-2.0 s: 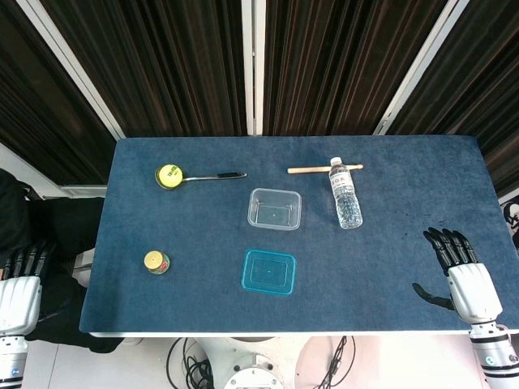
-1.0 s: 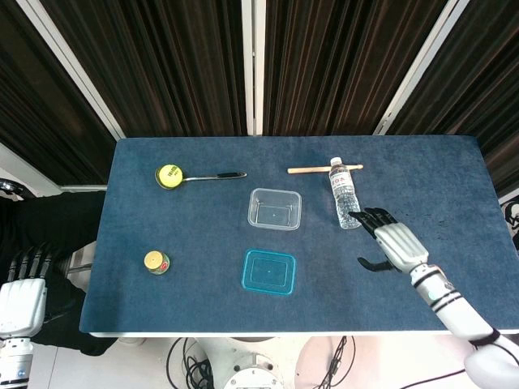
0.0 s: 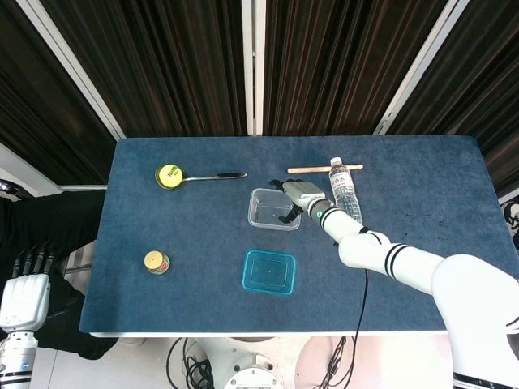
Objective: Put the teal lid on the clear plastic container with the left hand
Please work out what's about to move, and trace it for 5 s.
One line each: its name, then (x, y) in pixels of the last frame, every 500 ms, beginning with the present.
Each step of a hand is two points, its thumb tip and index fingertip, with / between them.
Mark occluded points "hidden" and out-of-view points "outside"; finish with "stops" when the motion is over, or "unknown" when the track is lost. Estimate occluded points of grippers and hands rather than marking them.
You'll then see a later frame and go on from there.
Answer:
clear plastic container: (275, 209) (273, 217) stops
left robot hand: (77, 297)/(59, 246) (79, 296)/(62, 245) (96, 292)/(89, 241) (176, 298)/(197, 253) (223, 299)/(254, 256) (241, 290)/(268, 246) (249, 289)/(272, 246) (258, 289)/(278, 254) (261, 299)/(284, 267) (259, 295)/(281, 258) (261, 295)/(285, 259)
right robot hand: (280, 218)/(270, 182) (281, 225)/(270, 190) (290, 223)/(280, 182) (360, 248)/(358, 198) (399, 263)/(403, 209) (411, 267)/(419, 213) (416, 269)/(427, 214) (418, 270)/(429, 216) (420, 271)/(431, 217) stops

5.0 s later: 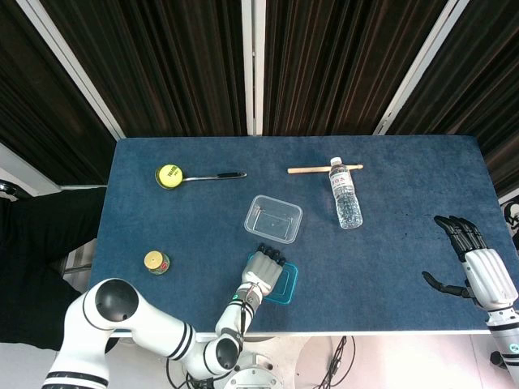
teal plastic lid: (270, 280) (268, 285) (255, 255) (267, 232) (277, 220) stops
left robot hand: (261, 295)/(285, 259) (259, 301)/(284, 264) (236, 276)/(266, 232) (249, 249)/(282, 209) (260, 237)/(294, 200) (261, 235)/(293, 198) (260, 235)/(291, 198) (261, 236)/(292, 200) (260, 238)/(291, 199) (254, 242)/(283, 201) (246, 245)/(271, 203)
right robot hand: (423, 272)/(435, 218) (423, 273)/(435, 218) (425, 276)/(438, 220) (428, 276)/(442, 221) (427, 274)/(441, 220) (428, 273)/(443, 219) (430, 274)/(445, 219) (431, 274)/(447, 219) (433, 275)/(449, 220) stops

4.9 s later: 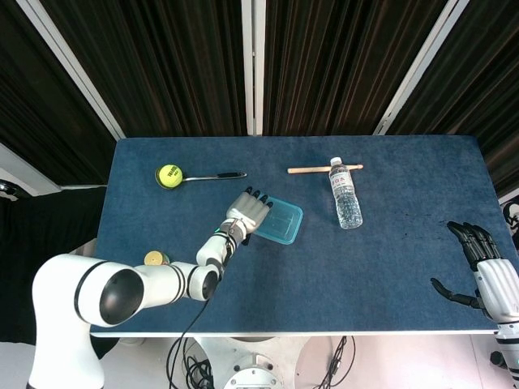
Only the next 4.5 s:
left robot hand: (246, 245)/(272, 203) (246, 247)/(271, 205) (243, 253)/(271, 211) (235, 264)/(265, 223) (232, 270)/(262, 230) (233, 271)/(263, 231) (236, 263)/(264, 219) (204, 242)/(218, 193) (126, 254)/(119, 204) (91, 284)/(73, 238)
human hand on the right: outside outside outside (4, 210)/(1, 215) (30, 223)/(23, 227) (57, 238)/(47, 240) (60, 240)/(49, 241) (62, 243)/(52, 244) (49, 245)/(49, 242) (25, 242)/(36, 233)
human hand on the left: outside outside outside (6, 207)/(19, 202) outside outside outside (3, 201)/(13, 198) outside (20, 215)/(28, 211)

